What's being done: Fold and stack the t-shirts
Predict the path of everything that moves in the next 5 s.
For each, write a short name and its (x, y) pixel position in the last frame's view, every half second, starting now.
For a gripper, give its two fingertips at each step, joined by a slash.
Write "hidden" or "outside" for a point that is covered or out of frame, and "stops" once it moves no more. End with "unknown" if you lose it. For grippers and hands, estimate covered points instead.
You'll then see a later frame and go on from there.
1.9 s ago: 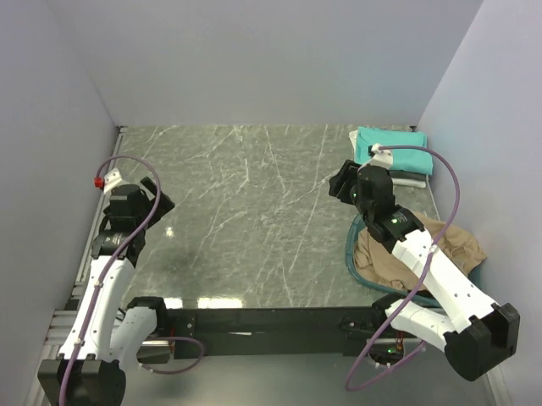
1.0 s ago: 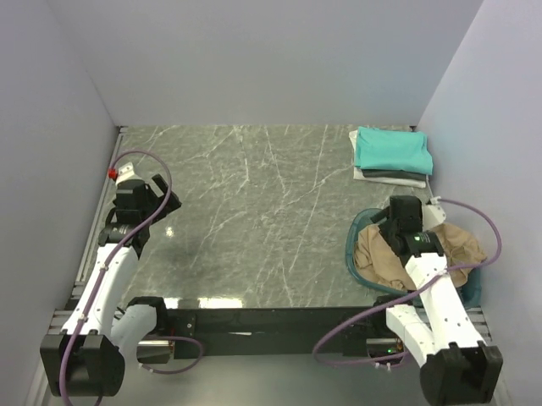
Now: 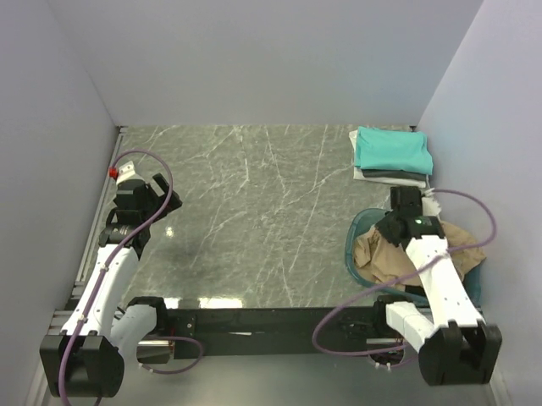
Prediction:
tan t-shirt: (415, 254) (428, 204) (383, 157) (294, 166) (272, 185) (273, 184) (273, 184) (273, 184) (274, 180) (275, 176) (271, 194)
robot's left gripper: (151, 209)/(176, 194) (155, 207)/(180, 194) (160, 207)/(184, 194) (157, 202)/(179, 188) (174, 213)/(195, 200) (211, 202)/(231, 192) (262, 189)/(280, 182) (272, 204)/(288, 199) (273, 190)/(273, 190) (212, 154)/(212, 154) (181, 189)/(183, 188)
robot's right gripper: (382, 230)/(382, 230) (451, 171)/(451, 171) (393, 64)/(393, 64) (297, 103)/(315, 109) (286, 192)/(307, 195) (287, 201)/(306, 205) (300, 209)/(303, 209) (302, 209)/(303, 210) (311, 201)/(312, 202) (339, 166)/(340, 166) (348, 165)/(349, 166)

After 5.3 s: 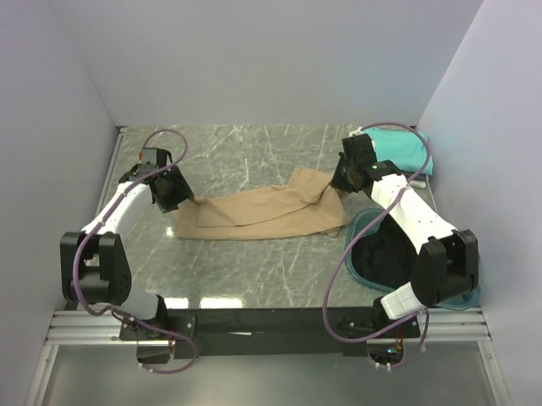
tan t-shirt: (267, 211) (267, 211) (267, 211) (266, 211) (259, 211) (254, 215) (256, 221) (256, 221) (256, 221) (256, 221) (258, 215)
robot's left gripper: (179, 207)/(193, 198) (196, 222)/(209, 216) (196, 222)/(206, 217) (202, 220)/(202, 220) (160, 164)/(160, 164) (150, 214)/(150, 214) (153, 218)/(153, 218) stops
robot's right gripper: (333, 183)/(334, 184) (325, 185)/(326, 186) (324, 191)/(325, 192) (324, 191)/(326, 192) (329, 146)/(330, 147) (312, 236)/(327, 234) (299, 216)/(315, 216) (307, 205)/(320, 206) (302, 212)/(314, 213) (308, 214)/(309, 214) (319, 196)/(319, 196)

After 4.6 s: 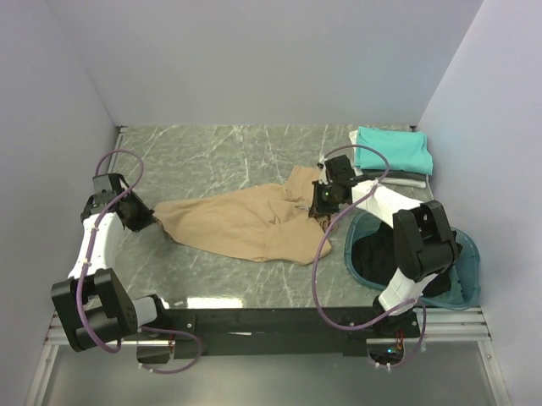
tan t-shirt: (256, 221) (258, 212) (250, 180) (267, 123) (297, 133) (263, 178) (259, 138) (256, 138) (248, 175) (229, 230) (225, 239)
robot's left gripper: (155, 219)/(155, 219) (155, 214)/(155, 214) (142, 146)/(142, 146) (117, 77)/(117, 77) (101, 88)/(101, 88) (139, 132)/(139, 132) (128, 118)/(128, 118) (50, 98)/(50, 98) (73, 105)/(73, 105) (133, 158)/(149, 140) (151, 189)/(168, 171)
robot's right gripper: (310, 214)/(310, 214) (326, 181)/(326, 181) (331, 99)/(331, 99) (372, 28)/(372, 28) (468, 14)/(468, 14) (368, 18)/(368, 18) (354, 44)/(354, 44) (406, 36)/(406, 36) (379, 3)/(379, 3) (294, 93)/(313, 98) (284, 133)/(306, 135)

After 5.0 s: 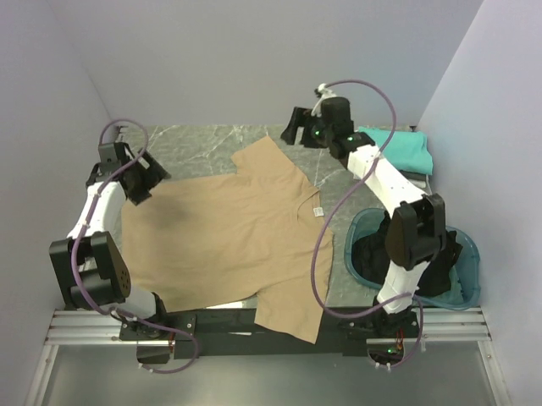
tan t-shirt: (225, 239) (225, 239) (224, 238) (224, 221) (228, 207) stops
robot's left gripper: (151, 194)/(169, 175) (151, 225)/(169, 207) (152, 220)/(169, 202) (155, 195)/(172, 179) (167, 172)/(184, 158) (167, 174)/(185, 160) (123, 194)/(142, 175) (106, 236)/(118, 219) (105, 240)/(115, 229) (110, 242)/(115, 237) (113, 235)/(113, 235)
robot's right gripper: (281, 136)/(303, 138) (265, 181)/(285, 181) (272, 188)/(292, 191) (278, 171)/(298, 177) (292, 157)/(310, 165) (296, 156)/(314, 164) (295, 166)/(315, 172) (275, 191)/(297, 191) (277, 198)/(298, 199) (278, 199)/(299, 200) (284, 203)/(305, 204)

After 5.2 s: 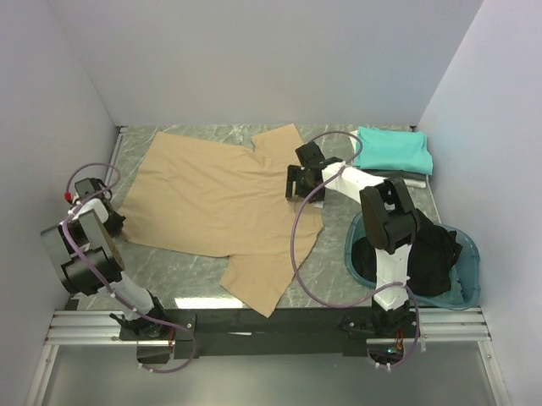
tan t-shirt: (229, 206) (231, 204) (234, 202) (237, 201) (237, 200) (237, 200) (237, 200) (237, 201) (239, 202) (240, 202) (240, 196)
robot's left gripper: (118, 233)/(118, 233) (136, 227)/(136, 227) (138, 230)/(138, 230) (137, 231)/(137, 231) (139, 231)/(139, 231) (140, 231)/(140, 231) (141, 231)/(141, 231) (139, 230)/(139, 230) (133, 224)/(133, 224) (136, 221)/(136, 221) (141, 209)/(141, 209)
robot's right gripper: (289, 198)/(310, 200) (300, 184)/(319, 187) (304, 180)/(323, 182) (289, 227)/(311, 225) (288, 286)/(306, 280) (281, 309)/(297, 302) (284, 308)/(299, 303) (290, 305)/(290, 305) (303, 307)/(303, 307) (303, 287)/(303, 287) (304, 229)/(304, 229)

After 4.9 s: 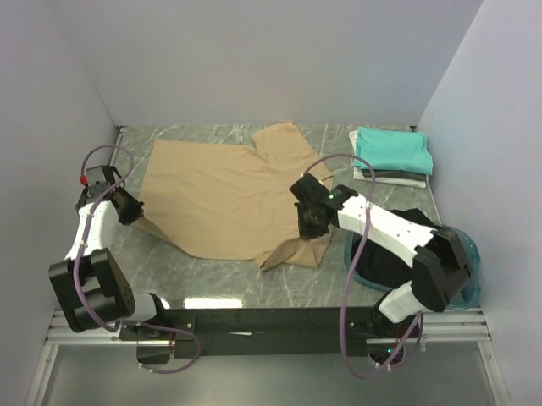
tan t-shirt: (240, 198) (240, 189) (240, 182) stops
robot's left gripper: (142, 214)/(142, 214) (141, 196)/(141, 196) (139, 186)/(139, 186) (142, 184)/(142, 184) (140, 187)/(155, 172) (155, 208)/(171, 192) (155, 209)/(171, 194) (153, 206)/(170, 192) (144, 207)/(163, 194) (144, 207)/(163, 195) (150, 188)/(170, 175)
robot's right gripper: (304, 238)/(304, 238) (309, 197)/(309, 197) (313, 167)/(313, 167) (315, 170)/(315, 170) (309, 173)/(323, 172) (316, 221)/(325, 221) (319, 226)/(327, 226) (325, 229)/(325, 229) (329, 225)/(329, 225) (326, 228)/(335, 227) (307, 198)/(319, 198)

